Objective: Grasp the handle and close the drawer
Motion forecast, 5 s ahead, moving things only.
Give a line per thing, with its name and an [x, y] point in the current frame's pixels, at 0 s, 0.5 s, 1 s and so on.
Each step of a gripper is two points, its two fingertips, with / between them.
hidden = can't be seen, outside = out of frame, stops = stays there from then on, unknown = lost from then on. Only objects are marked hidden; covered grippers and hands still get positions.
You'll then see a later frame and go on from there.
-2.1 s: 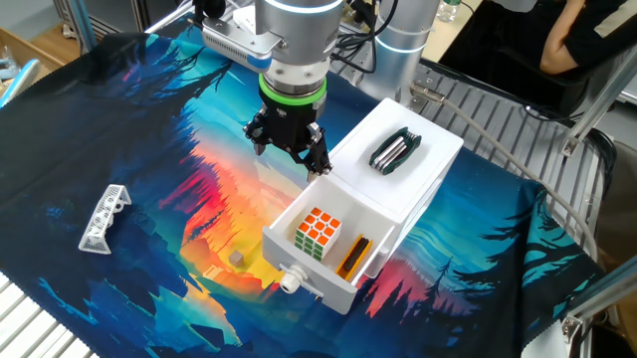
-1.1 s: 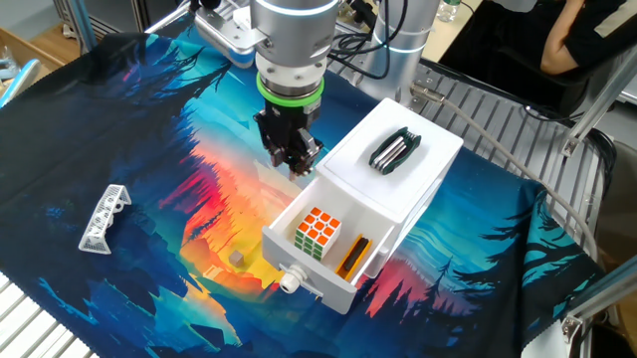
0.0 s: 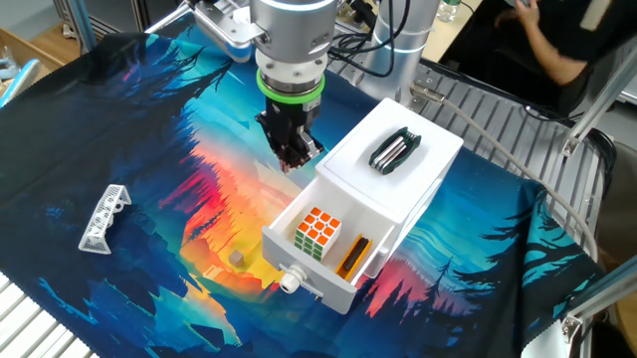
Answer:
black two-finger gripper: [284, 170]/[288, 173] [285, 174]/[289, 177] [286, 185]/[290, 188] [286, 197]/[290, 200] [282, 211]/[286, 214] [284, 217]/[288, 220] [287, 222]/[291, 225] [287, 221]/[292, 224] [286, 219]/[291, 222] [285, 221]/[290, 224] [283, 224]/[288, 227]

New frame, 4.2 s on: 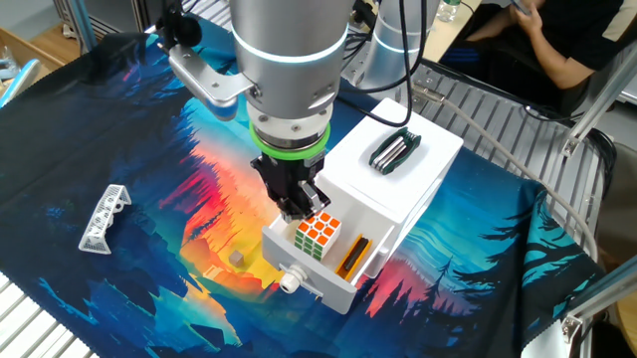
black two-finger gripper: [286, 220]/[291, 223] [284, 222]/[289, 225] [282, 225]/[287, 228] [281, 228]/[286, 231] [277, 255]/[282, 258] [279, 266]/[284, 269] [282, 278]/[287, 281] [284, 287]/[289, 290] stops

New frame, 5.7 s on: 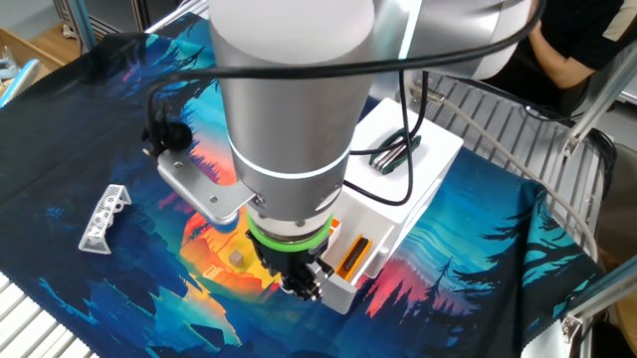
white drawer with knob handle: [327, 242] [327, 242] [327, 242] [327, 242] [327, 242] [327, 242] [328, 240] [331, 237] [333, 233] [336, 229] [339, 225]
Rubik's cube: [317, 234] [317, 234] [317, 234] [317, 234] [317, 234] [317, 234] [318, 233] [321, 230] [323, 226] [326, 222] [329, 219]
orange and black tool: [353, 258] [353, 258] [353, 258] [353, 258] [353, 258] [353, 258] [354, 257] [356, 254] [359, 250] [362, 246] [365, 243]
black two-finger gripper: [289, 284]/[294, 287] [291, 283]/[296, 286] [290, 283]/[295, 286] [290, 286]/[295, 289] [289, 286]/[294, 289] [288, 284]/[293, 287] [287, 281]/[292, 284] [290, 279]/[295, 282] [294, 275]/[299, 278] [298, 270]/[303, 273] [301, 266]/[306, 269]

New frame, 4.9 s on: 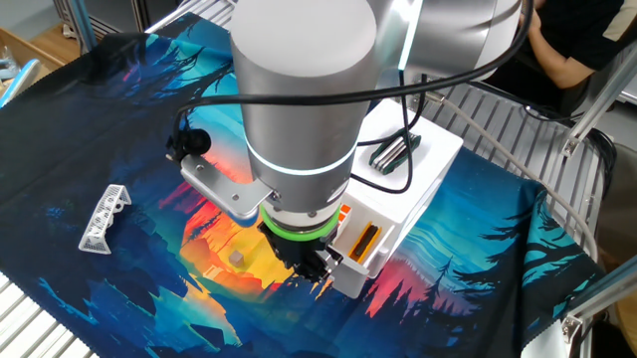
white drawer with knob handle: [338, 226] [341, 221] [344, 215] [345, 213] [346, 212] [348, 210] [349, 209] [349, 209] [350, 208] [353, 207] [355, 205]
Rubik's cube: [328, 220] [331, 215] [333, 210] [334, 208] [335, 207] [337, 205] [337, 204] [337, 204] [338, 204] [341, 203] hidden
orange and black tool: [364, 244] [367, 240] [369, 234] [371, 232] [372, 231] [374, 229] [374, 228] [374, 228] [375, 227] stops
black two-finger gripper: [301, 266]/[306, 270] [304, 262]/[309, 265] [309, 255]/[314, 258] [310, 254]/[315, 257] [311, 253]/[316, 256] [314, 251]/[319, 254] [314, 250]/[319, 253] [314, 251]/[318, 254] [315, 250]/[320, 253] [318, 250]/[323, 253] [321, 248]/[326, 251]

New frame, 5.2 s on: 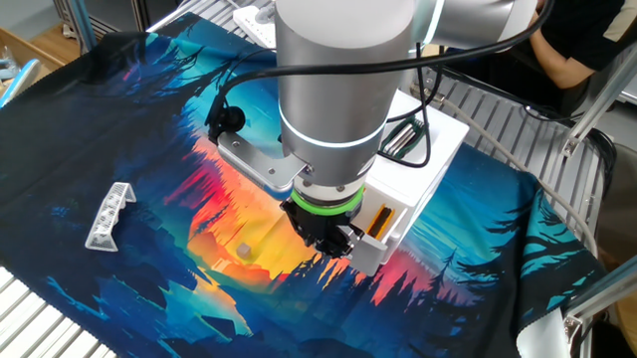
white drawer with knob handle: [356, 204] [358, 200] [359, 199] [363, 195] [367, 192] [370, 190] [371, 187] [373, 184] [374, 184] stops
orange and black tool: [379, 224] [381, 220] [382, 218] [384, 215] [387, 213] [389, 211] [390, 208] [392, 205] [393, 205] stops
black two-finger gripper: [322, 247]/[327, 250] [324, 243]/[329, 246] [326, 241]/[331, 244] [329, 238]/[334, 241] [333, 236]/[338, 239] [335, 233]/[340, 236] [337, 229]/[342, 232] [340, 227]/[345, 230] [341, 227]/[346, 230] stops

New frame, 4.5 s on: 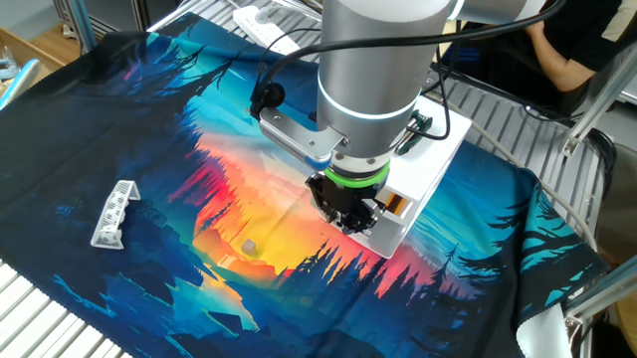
white drawer with knob handle: [376, 181] [377, 180] [378, 179] [380, 178] [382, 176] [384, 175] stops

